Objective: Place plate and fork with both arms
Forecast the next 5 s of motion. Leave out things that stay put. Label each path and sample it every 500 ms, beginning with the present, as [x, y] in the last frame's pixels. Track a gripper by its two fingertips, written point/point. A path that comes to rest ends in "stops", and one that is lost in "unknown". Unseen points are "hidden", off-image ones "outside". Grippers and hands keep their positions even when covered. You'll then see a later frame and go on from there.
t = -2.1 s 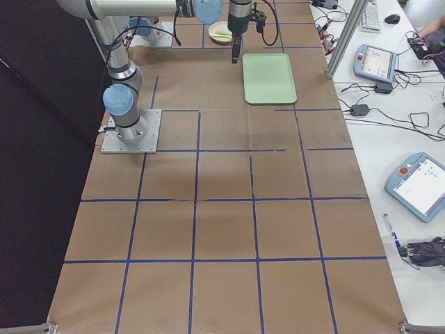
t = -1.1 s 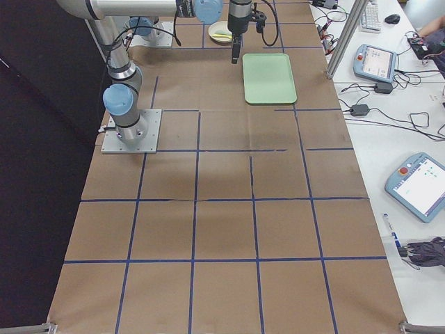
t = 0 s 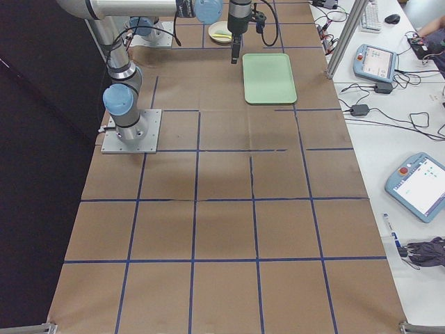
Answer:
robot's left gripper: outside outside/[232, 0] outside/[233, 4] [233, 3]/[232, 10] [238, 14]/[234, 20] [238, 18]/[232, 23] [234, 18]/[229, 22] [233, 21]/[228, 24] [232, 22]/[228, 25] stops

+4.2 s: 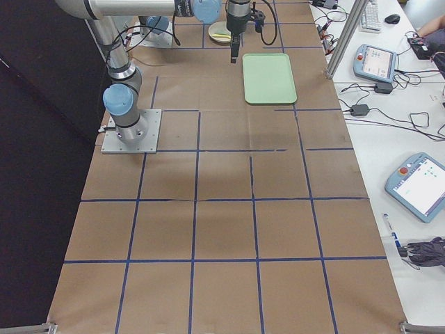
white round plate: [223, 32] [223, 32] [223, 32] [223, 32] [230, 34] [237, 37] [244, 40] [251, 48] [257, 57] [263, 66] [265, 70]
yellow plastic fork: [224, 35] [224, 35] [224, 35] [224, 35] [231, 38] [238, 41] [246, 44] [253, 52] [259, 61] [265, 71] [267, 74]
pale green spoon: [224, 32] [224, 32] [224, 32] [224, 32] [230, 35] [238, 38] [245, 41] [251, 49] [258, 58] [264, 67] [266, 71]
robot's left gripper: [232, 23]/[229, 25] [232, 24]/[230, 25] [231, 25]/[230, 25] [231, 24]/[230, 25] [233, 24]/[233, 24] [235, 23]/[235, 23] [244, 28]/[244, 28] [256, 39]/[256, 40] [259, 53]/[259, 53] [262, 56]/[262, 57] [265, 60]/[265, 60]

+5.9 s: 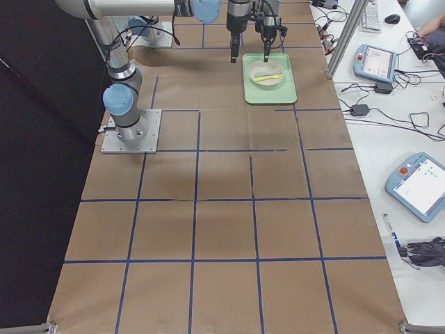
robot's left gripper: [265, 61]/[265, 61] [262, 48]/[262, 52] [245, 15]/[245, 22] outside outside outside outside outside stops
robot's right gripper: [234, 49]/[233, 62] [234, 49]/[233, 63] [235, 49]/[234, 62] [237, 44]/[236, 59] [245, 41]/[244, 55] [260, 36]/[260, 48] [260, 42]/[260, 53] [263, 55]/[264, 65] [265, 64]/[266, 75] [265, 71]/[265, 77] [265, 73]/[266, 78]

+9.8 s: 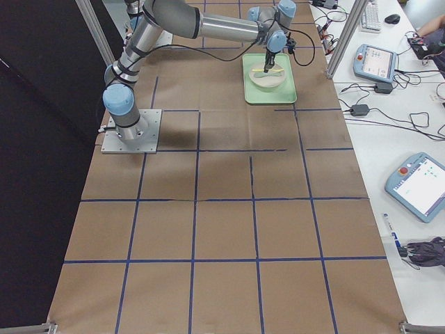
yellow plastic fork: [268, 70] [269, 82] [269, 92] [271, 95] stops
robot's right gripper: [265, 70]/[265, 72] [267, 81]/[267, 83] [267, 93]/[267, 95] [269, 94]/[269, 96] [270, 88]/[270, 98] [266, 72]/[267, 84] [250, 61]/[251, 75] [229, 53]/[229, 67] [225, 53]/[225, 67] [229, 51]/[229, 65] [229, 51]/[229, 65]

